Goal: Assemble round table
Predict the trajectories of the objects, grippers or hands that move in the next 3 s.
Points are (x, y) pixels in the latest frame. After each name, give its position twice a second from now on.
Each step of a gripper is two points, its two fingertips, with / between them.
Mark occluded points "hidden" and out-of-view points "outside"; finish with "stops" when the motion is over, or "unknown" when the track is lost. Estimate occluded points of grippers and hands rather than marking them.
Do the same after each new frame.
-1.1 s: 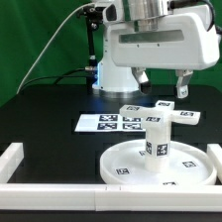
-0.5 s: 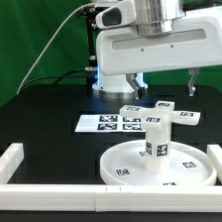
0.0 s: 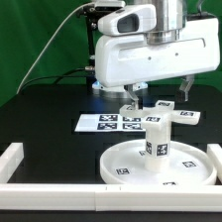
gripper: (142, 108)/(178, 101) (141, 119)/(176, 112) (146, 119)/(171, 115) (146, 118)/(173, 116) (148, 116)/(171, 119) (153, 115)/(168, 120) (155, 114)/(166, 121)

